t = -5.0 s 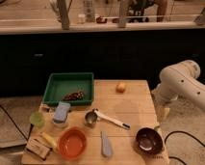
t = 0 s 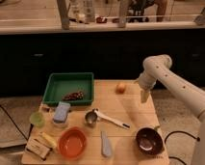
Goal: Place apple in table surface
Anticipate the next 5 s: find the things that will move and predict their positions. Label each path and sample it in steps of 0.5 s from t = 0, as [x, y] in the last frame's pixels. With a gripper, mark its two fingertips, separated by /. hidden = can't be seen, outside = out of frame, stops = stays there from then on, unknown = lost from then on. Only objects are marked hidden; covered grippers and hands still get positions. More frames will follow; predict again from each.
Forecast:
robot's right gripper: [143, 103]/[136, 85] [143, 102]/[136, 85] [142, 102]/[135, 85] [141, 101]/[134, 85] [140, 101]/[133, 85] [139, 100]/[131, 84] [138, 100]/[130, 84] [137, 100]/[129, 84] [137, 99]/[129, 84] stops

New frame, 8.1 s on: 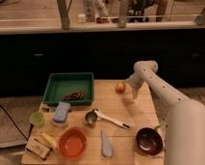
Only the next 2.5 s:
robot's right gripper: [134, 100]/[124, 85] [134, 99]/[124, 84] [134, 97]/[124, 82] [132, 96]/[122, 82] [131, 96]/[120, 83] [127, 93]/[124, 89]

